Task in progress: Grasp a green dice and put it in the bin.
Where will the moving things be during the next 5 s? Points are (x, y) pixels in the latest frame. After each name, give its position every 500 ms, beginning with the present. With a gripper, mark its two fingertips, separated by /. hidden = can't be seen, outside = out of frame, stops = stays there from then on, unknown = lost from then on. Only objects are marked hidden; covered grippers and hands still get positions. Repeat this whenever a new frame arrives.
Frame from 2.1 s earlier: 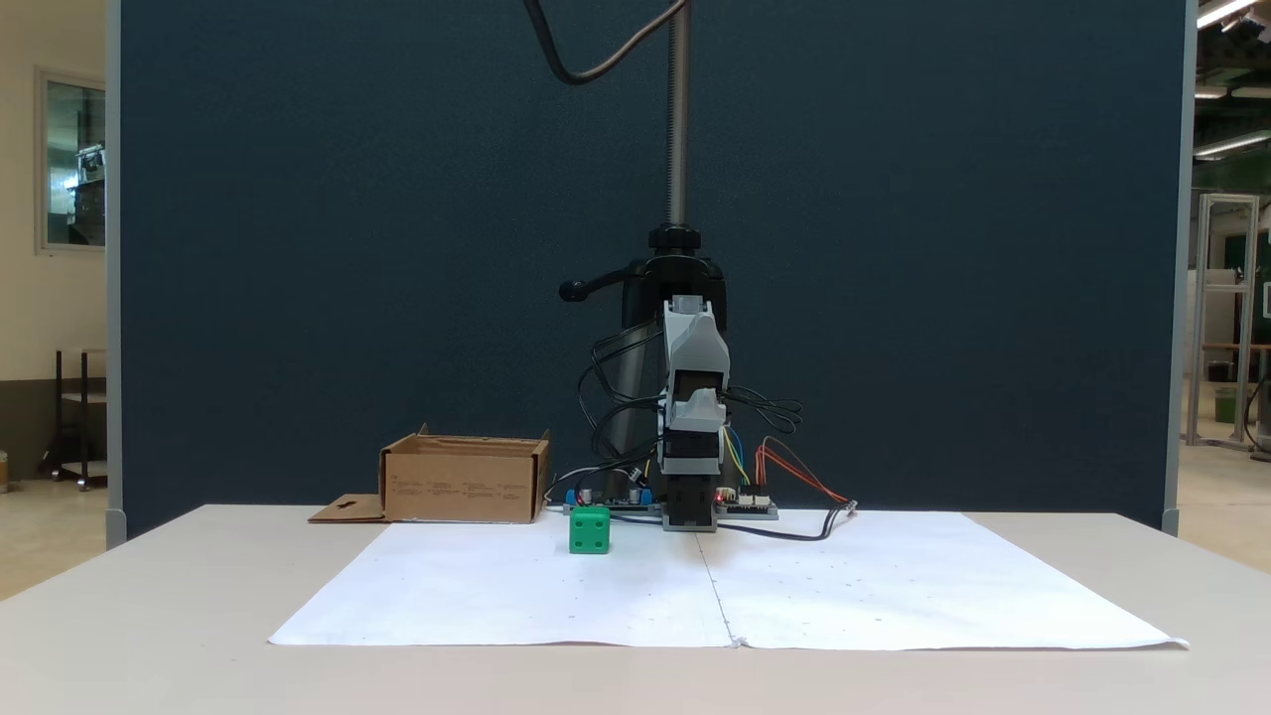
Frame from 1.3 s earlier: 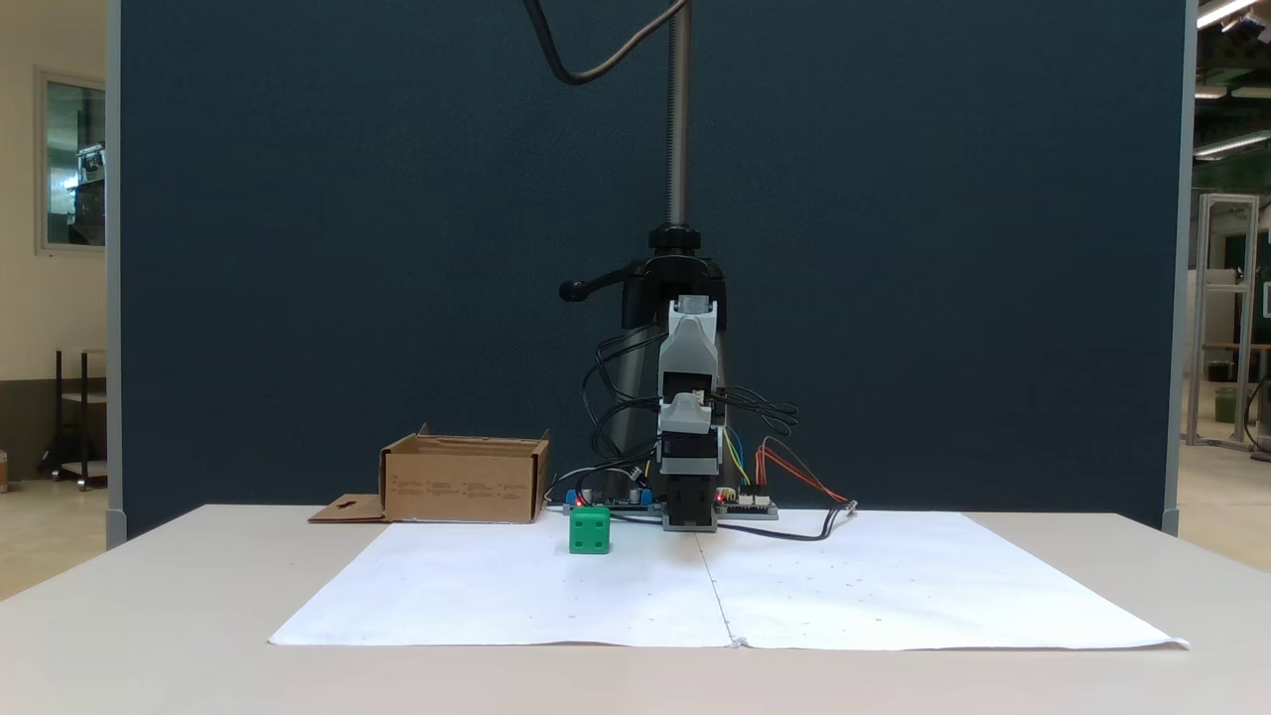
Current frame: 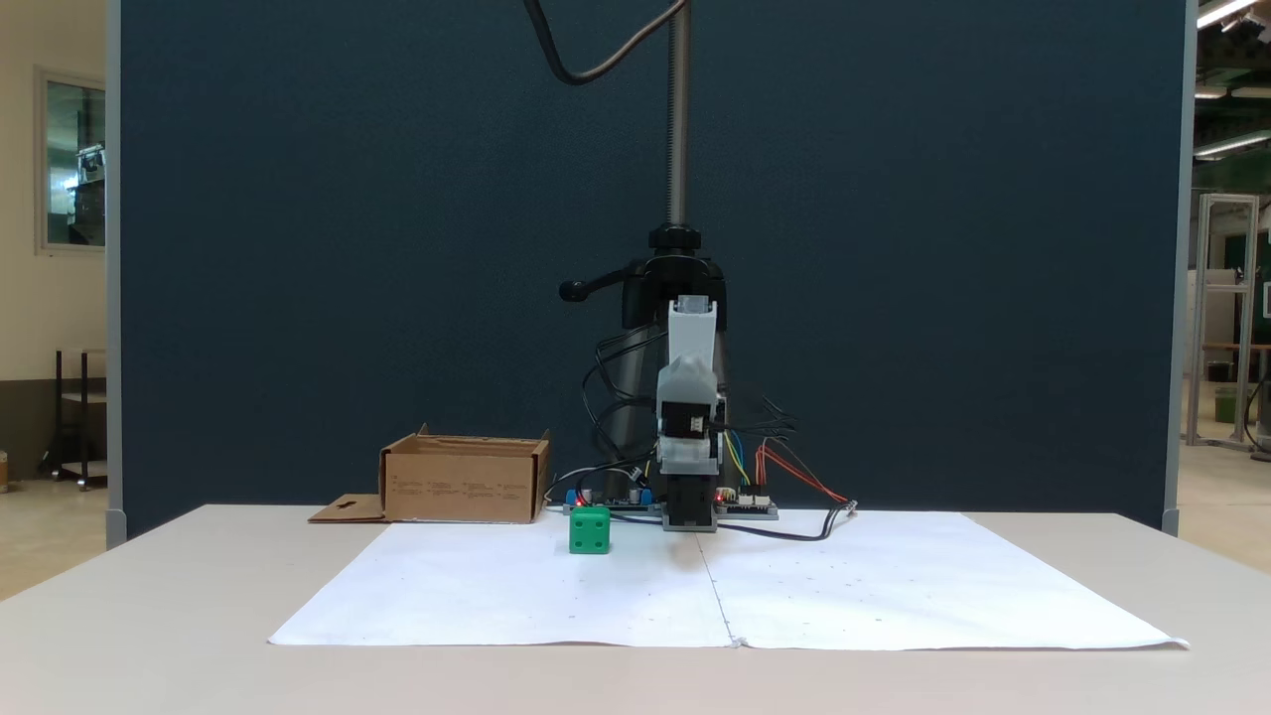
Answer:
grey robot gripper: (687, 357)/(687, 367) (649, 379)/(653, 395) (665, 405)/(668, 410) (685, 449)/(685, 445) (665, 451)/(667, 447) (633, 467)/(638, 463) (610, 462)/(616, 461) (612, 465)/(617, 464) (618, 482)/(622, 479) stops

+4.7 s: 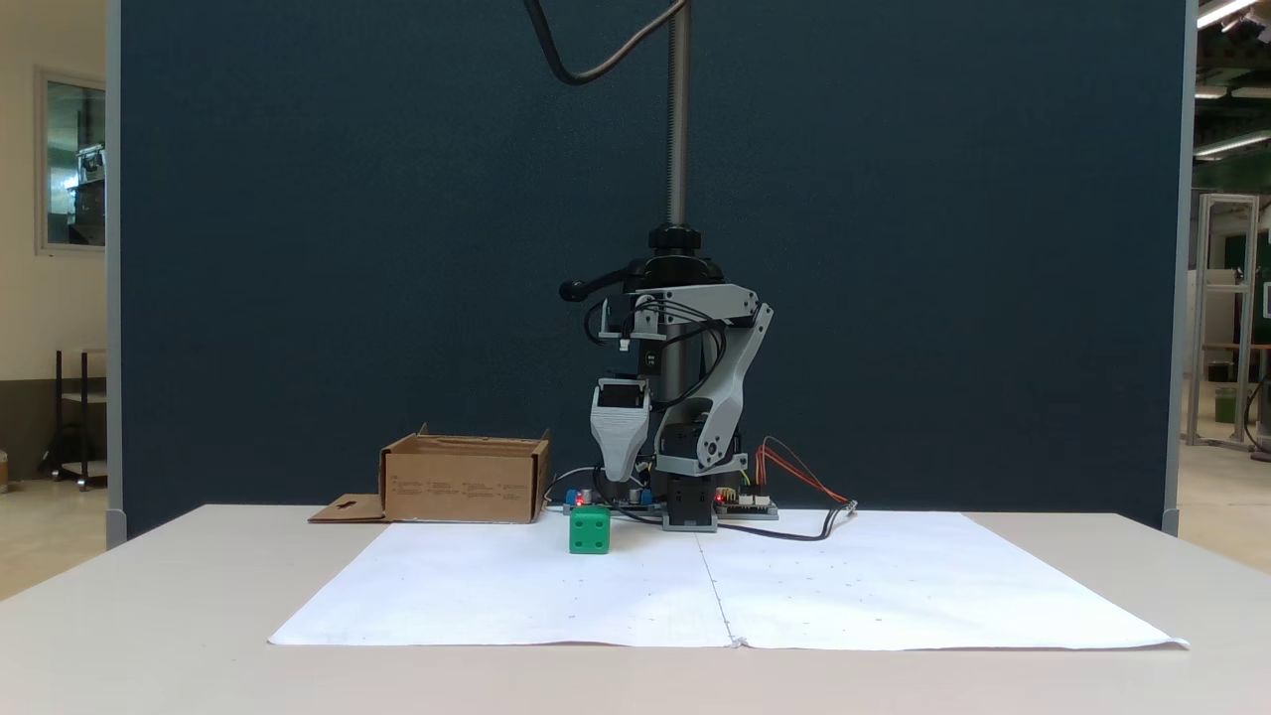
grey robot gripper: (618, 481)/(624, 479) (607, 492)/(619, 489) (596, 504)/(614, 500) (591, 512)/(611, 509) (590, 520)/(610, 517) (592, 532)/(612, 526) (588, 540)/(608, 534) (583, 544)/(604, 536) stops

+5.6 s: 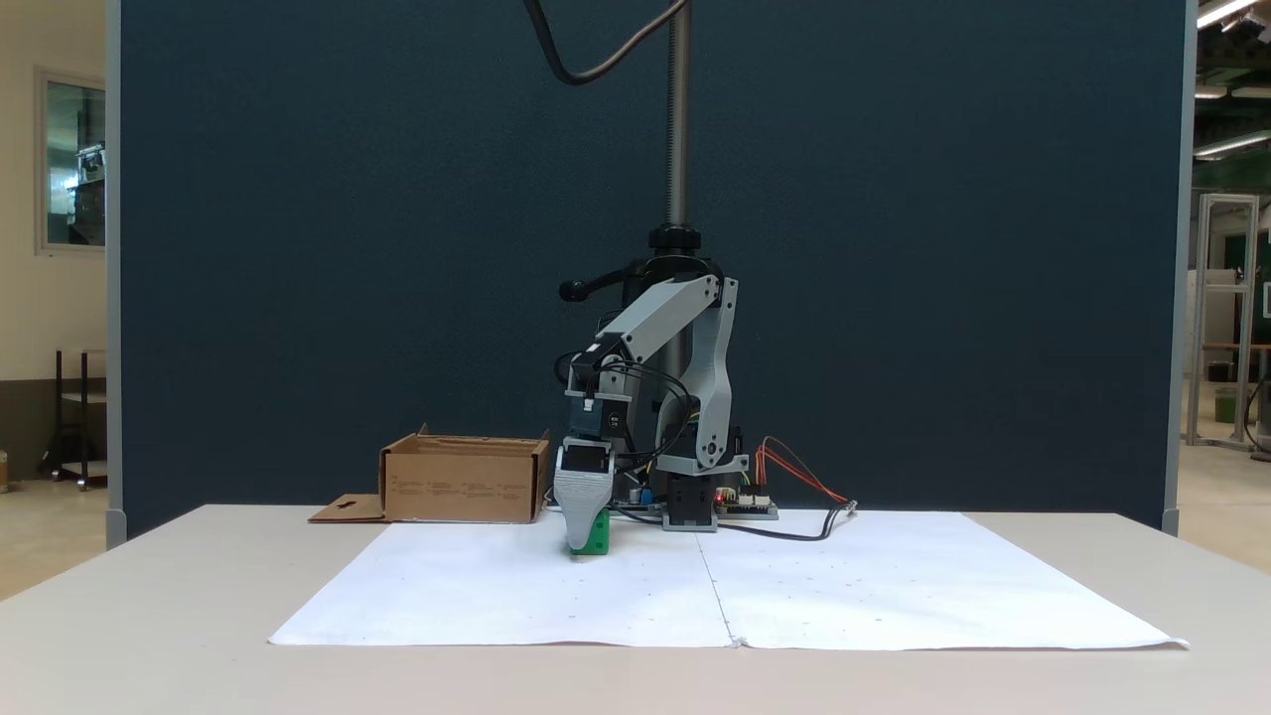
green dice: (590, 528) (590, 528) (590, 528) (558, 478) (526, 427) (486, 396) (448, 400) hidden hidden hidden hidden
grey robot gripper: (576, 548)/(598, 540) (577, 550)/(599, 540) (578, 552)/(600, 540) (537, 496)/(570, 494) (497, 441)/(540, 449) (455, 406)/(502, 420) (424, 406)/(467, 423) (414, 416)/(466, 435) (385, 375)/(446, 410) (447, 324)/(503, 381) (547, 331)/(582, 400)

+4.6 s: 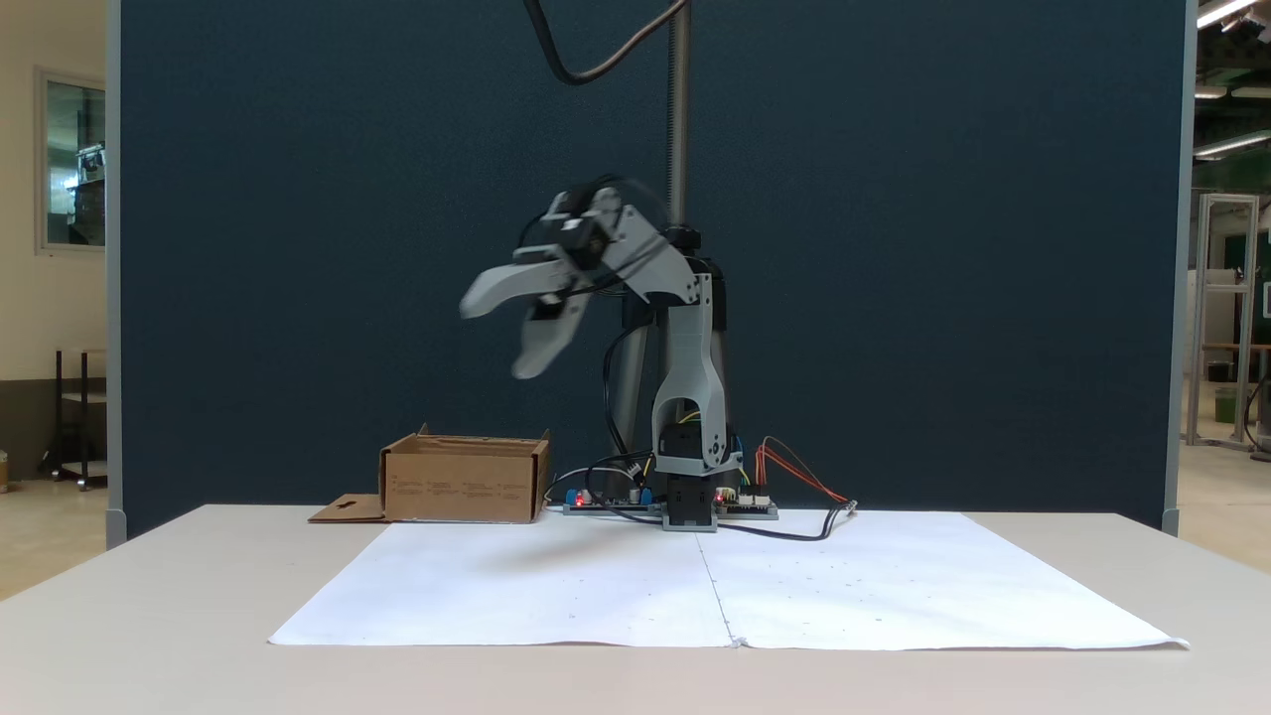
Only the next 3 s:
grey robot gripper: (465, 314)/(518, 375) (567, 335)/(598, 406) (670, 357)/(677, 437) (711, 408)/(707, 467) (705, 461)/(703, 488) (703, 393)/(702, 405) (704, 323)/(704, 332)

